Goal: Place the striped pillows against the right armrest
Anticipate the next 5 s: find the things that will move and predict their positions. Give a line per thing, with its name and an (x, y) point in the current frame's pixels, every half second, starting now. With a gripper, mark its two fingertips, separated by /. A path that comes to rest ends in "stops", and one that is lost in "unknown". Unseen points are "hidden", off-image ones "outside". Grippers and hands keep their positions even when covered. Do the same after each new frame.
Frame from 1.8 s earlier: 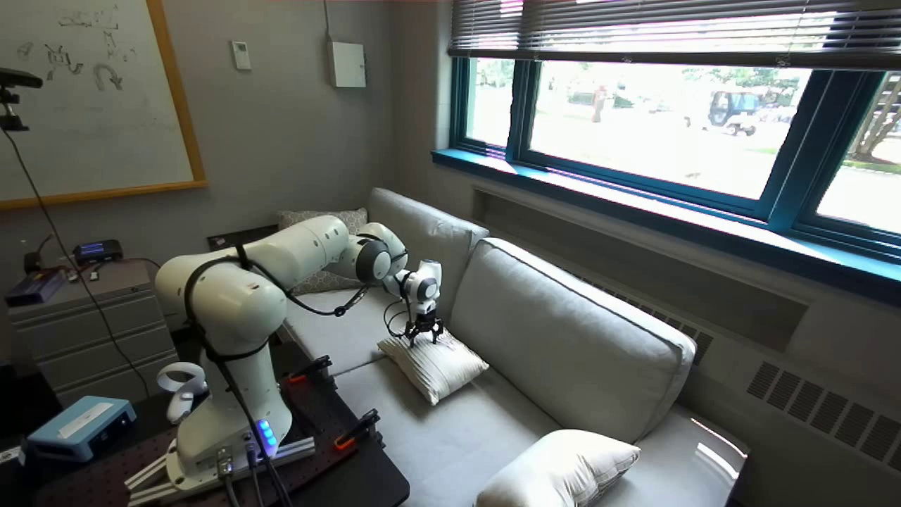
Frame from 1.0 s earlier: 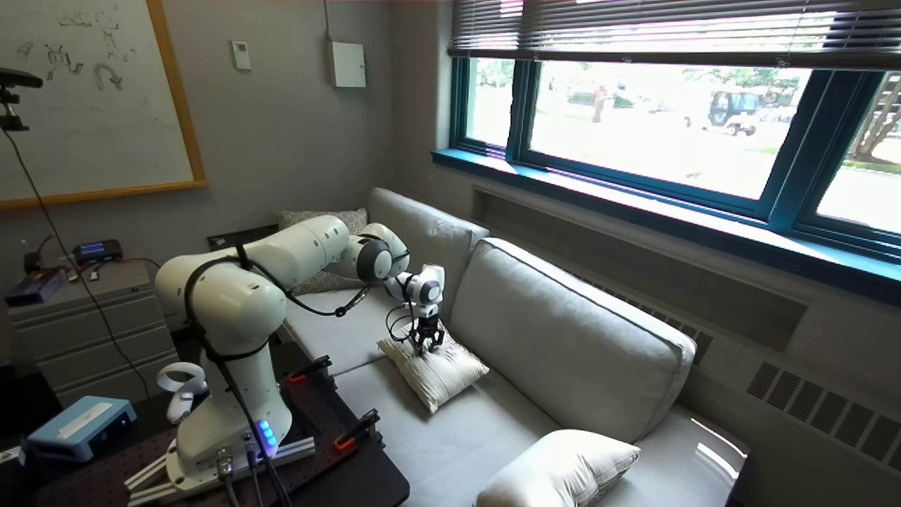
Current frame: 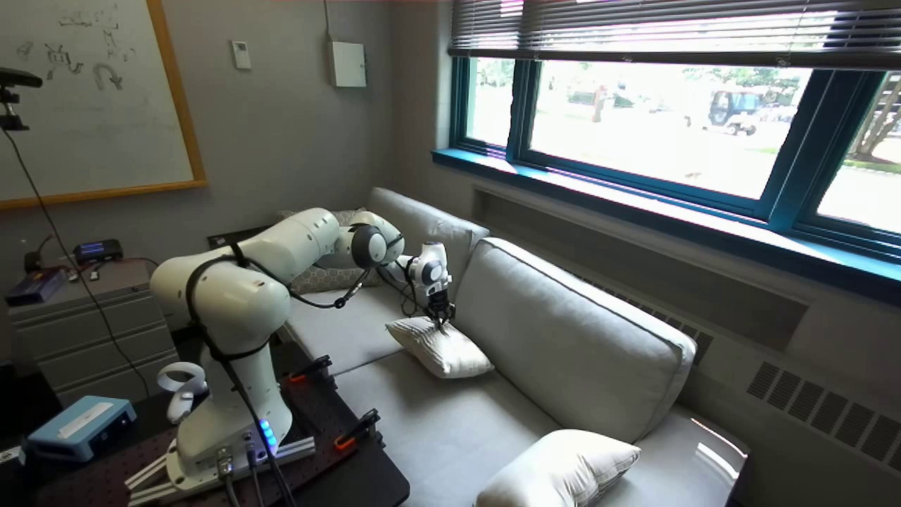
white striped pillow: (441, 348) (459, 335) (456, 349) (425, 396) (429, 417) (448, 418) (459, 423) (475, 457) (483, 458) (495, 449) (507, 439)
gripper: (441, 326)/(443, 326) (462, 308)/(463, 308) (451, 318)/(452, 319) (420, 368)/(421, 369) (423, 387)/(423, 388) (447, 398)/(447, 399) (454, 411)/(453, 412) (455, 414)/(455, 415) (464, 414)/(463, 414) (483, 377)/(484, 377) (503, 375)/(503, 373)

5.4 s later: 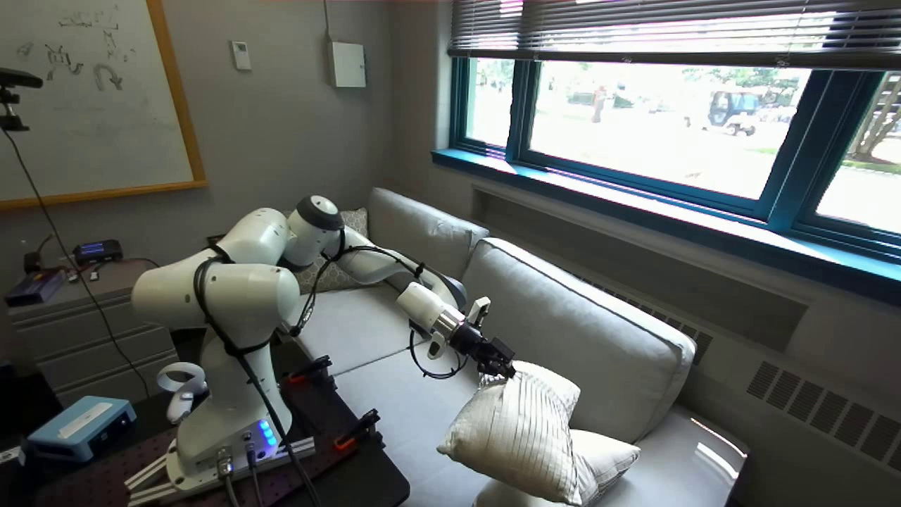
white striped pillow: (517, 431) (517, 430) (511, 426) (501, 424) (500, 429) (501, 426) (506, 409) (511, 408) (515, 438) (509, 462) (505, 481)
gripper: (517, 376)/(518, 375) (522, 381)/(523, 380) (510, 384)/(512, 383) (495, 383)/(497, 383) (497, 391)/(498, 391) (496, 392)/(496, 393) (502, 377)/(502, 378) (510, 374)/(509, 376) (512, 407)/(511, 408) (510, 444)/(509, 445) (510, 454)/(509, 454)

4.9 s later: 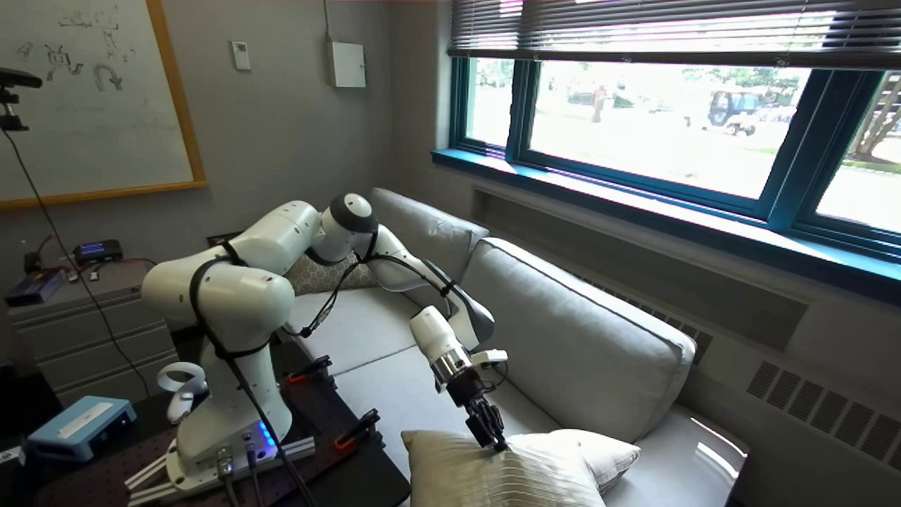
white striped pillow: (504, 483) (509, 464) (513, 445) (516, 440) (519, 437) (518, 432) (452, 407) (395, 385) (379, 372) (374, 356) (384, 376)
gripper: (509, 454)/(508, 454) (514, 438)/(514, 438) (516, 404)/(516, 404) (520, 394)/(520, 394) (524, 387)/(524, 387) (526, 387)/(526, 387) (526, 386)/(531, 385) (513, 366)/(526, 361) (510, 366)/(524, 362) (487, 378)/(501, 372) (457, 348)/(471, 339)

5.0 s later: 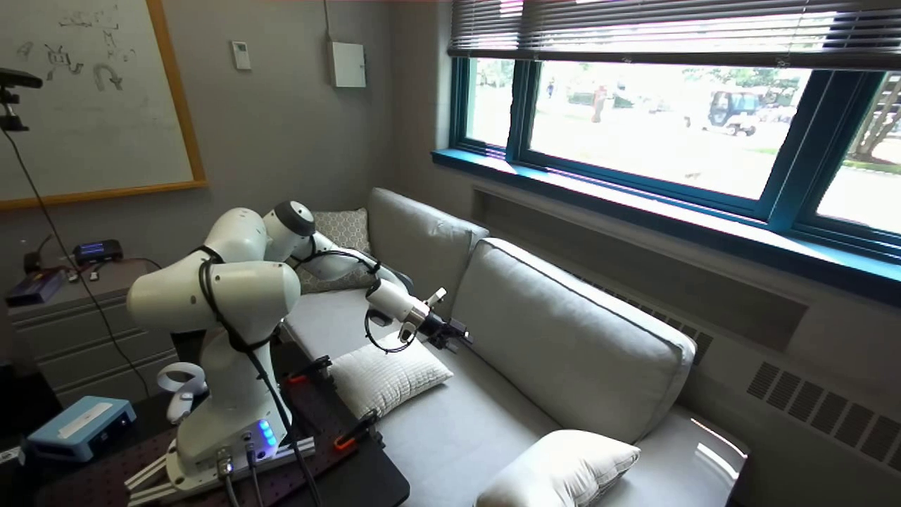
white striped pillow: (384, 376) (383, 373) (383, 373) (383, 373) (383, 373) (383, 373) (383, 373) (384, 375) (385, 376) (390, 377) (410, 377)
gripper: (457, 348)/(471, 339) (448, 341)/(465, 337) (448, 357)/(470, 357) (444, 361)/(467, 363) (423, 322)/(445, 329) (400, 299)/(417, 310) (398, 304)/(414, 316) (373, 328)/(389, 341) (371, 346)/(387, 356) (396, 347)/(413, 354) (425, 361)/(431, 364)

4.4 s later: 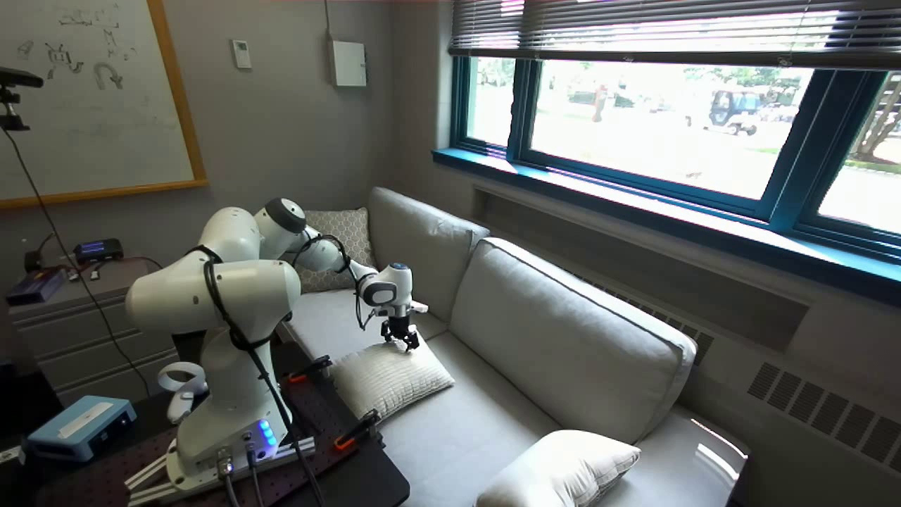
white striped pillow: (386, 377) (406, 377) (426, 376) (456, 367) (456, 366) (473, 380) (493, 397) (497, 406) (503, 421) stops
gripper: (389, 345)/(407, 352) (418, 359)/(427, 362) (444, 355)/(446, 355) (463, 337)/(465, 338) (466, 333)/(468, 334) (489, 354)/(491, 355) (513, 390)/(516, 392) (516, 389)/(519, 391) (533, 416)/(536, 418) (531, 429)/(546, 433) (538, 403)/(560, 408)

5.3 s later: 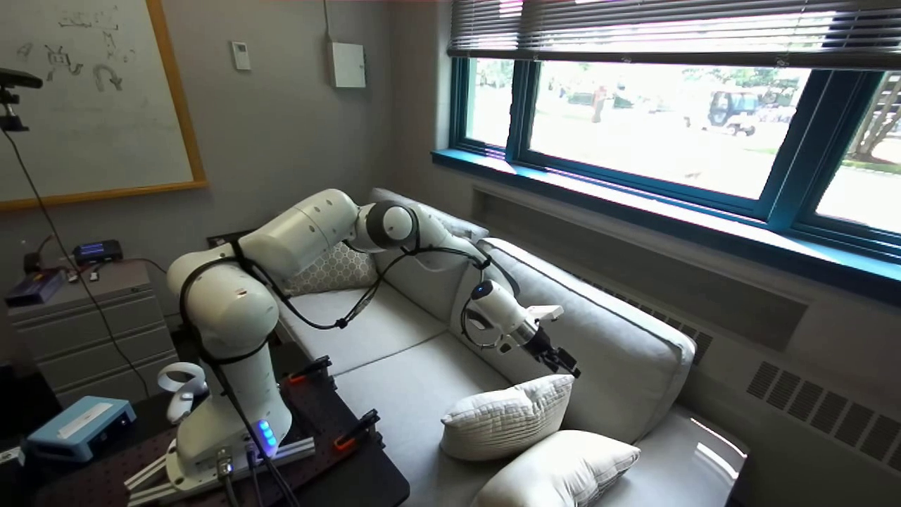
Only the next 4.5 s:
gripper: (557, 370)/(578, 375) (548, 328)/(568, 337) (498, 293)/(517, 304) (449, 280)/(469, 290) (418, 291)/(437, 303) (435, 332)/(452, 350) (446, 359)/(461, 380) (458, 384)/(472, 408) (464, 396)/(477, 422) (468, 381)/(483, 405)

